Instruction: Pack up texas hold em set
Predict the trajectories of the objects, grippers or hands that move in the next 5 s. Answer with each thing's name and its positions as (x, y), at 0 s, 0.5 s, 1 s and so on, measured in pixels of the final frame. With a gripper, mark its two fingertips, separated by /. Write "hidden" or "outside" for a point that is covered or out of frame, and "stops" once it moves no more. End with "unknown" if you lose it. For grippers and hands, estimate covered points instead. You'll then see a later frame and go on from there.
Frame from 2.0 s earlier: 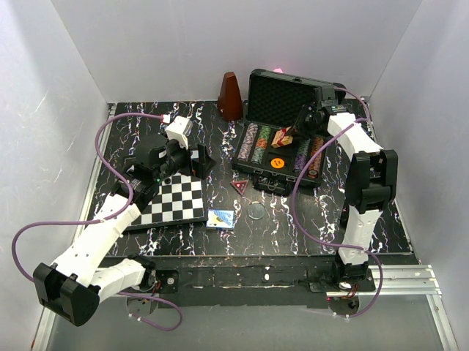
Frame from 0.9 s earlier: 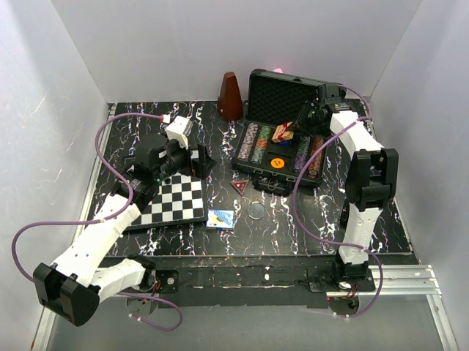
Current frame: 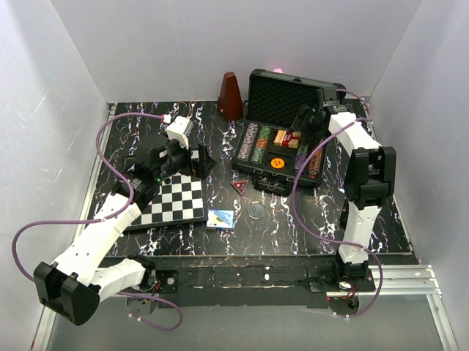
robot's left gripper: (193, 153)/(217, 161) (193, 153)/(217, 162) (193, 153)/(217, 162) (193, 153)/(217, 162) (193, 153)/(217, 162) (193, 153)/(217, 162) (193, 153)/(217, 162) (194, 153)/(217, 162) (189, 166)/(213, 173) (168, 168)/(195, 172) (168, 168)/(195, 172)
robot's right gripper: (288, 133)/(302, 142) (294, 130)/(304, 136) (289, 137)/(296, 141) (287, 137)/(294, 140) (284, 137)/(296, 140) (289, 133)/(295, 135) (287, 138)/(292, 140) (282, 132)/(299, 136) (260, 182)/(275, 175) (224, 217)/(230, 199) (218, 223)/(221, 205)

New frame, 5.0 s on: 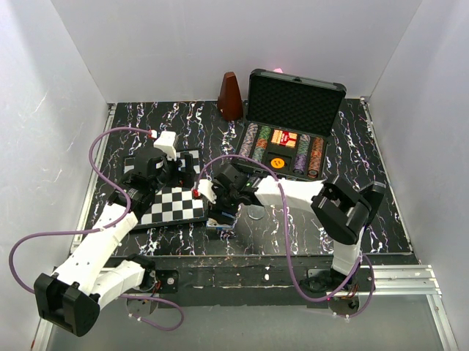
blue card box: (221, 219) (221, 219) (222, 219) hidden hidden (236, 196) (235, 190) (236, 185) (236, 179) (235, 175) (234, 171)
robot's left gripper: (168, 168)/(195, 172) (168, 169)/(195, 172) (169, 169)/(195, 173) (169, 170)/(196, 174) (183, 170)/(207, 177) (225, 183)/(236, 192) (229, 190)/(236, 196) (234, 192)/(235, 193) (227, 181)/(229, 182) (221, 180)/(223, 182) (223, 174)/(224, 176)
robot's right gripper: (218, 223)/(220, 205) (219, 228)/(221, 210) (220, 230)/(223, 213) (224, 229)/(226, 212) (236, 217)/(241, 199) (236, 206)/(243, 188) (238, 202)/(246, 183) (241, 200)/(248, 181) (240, 189)/(253, 170) (248, 168)/(259, 158) (245, 171)/(249, 164)

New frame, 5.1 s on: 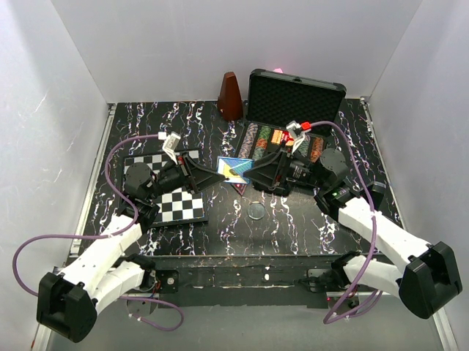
blue card box: (234, 170) (234, 169) (252, 159) (268, 151) (275, 151) (282, 151) (280, 157) stops
robot's left gripper: (223, 173)/(224, 175) (225, 173)/(225, 175) (216, 160)/(228, 171) (180, 153)/(205, 159) (170, 156)/(197, 161) stops
robot's right gripper: (244, 172)/(247, 165) (242, 170)/(242, 168) (252, 166)/(253, 165) (298, 148)/(301, 149) (293, 145)/(296, 147) (287, 149)/(290, 151) (284, 153)/(287, 156) (281, 155)/(284, 157) (281, 154)/(283, 156) (283, 153)/(296, 161) (286, 157)/(294, 160)

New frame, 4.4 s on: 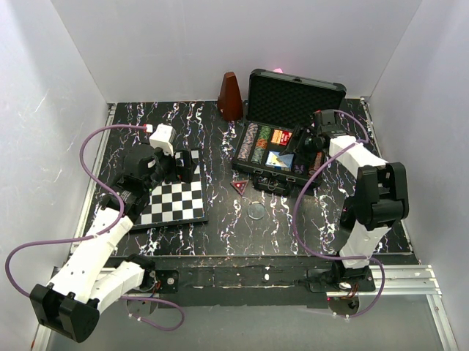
robot's right gripper: (281, 154)/(294, 161) (287, 155)/(296, 159) (286, 161)/(291, 163) (287, 162)/(288, 163) (284, 161)/(291, 162) (281, 156)/(297, 159) (270, 180)/(287, 180) (251, 208)/(269, 207) (247, 211)/(266, 209) stops

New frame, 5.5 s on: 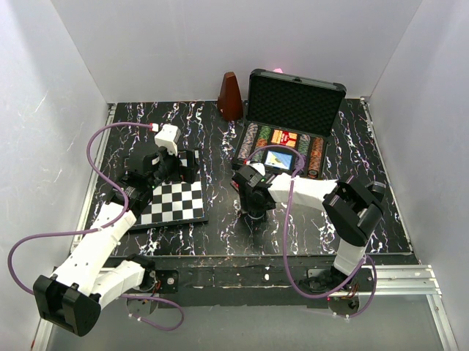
clear round dealer button: (256, 211) (257, 208) hidden (283, 135) stops
robot's right gripper: (248, 211)/(264, 209) (250, 208)/(266, 205) (260, 161)/(277, 158) (277, 136)/(293, 135) (275, 135)/(290, 133) (280, 137)/(295, 136) (277, 139)/(292, 138) (278, 138)/(292, 137) (278, 137)/(293, 136) (276, 136)/(296, 135) (269, 134)/(289, 132)

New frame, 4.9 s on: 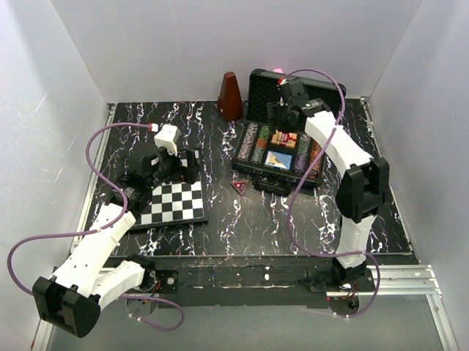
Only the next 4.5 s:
robot's right gripper: (272, 132)/(292, 130) (240, 159)/(260, 156) (228, 184)/(244, 173) (235, 194)/(247, 179) (238, 196)/(248, 180) (239, 195)/(248, 179) (239, 197)/(248, 181) (240, 195)/(247, 181) (239, 193)/(247, 181) (241, 189)/(251, 177)

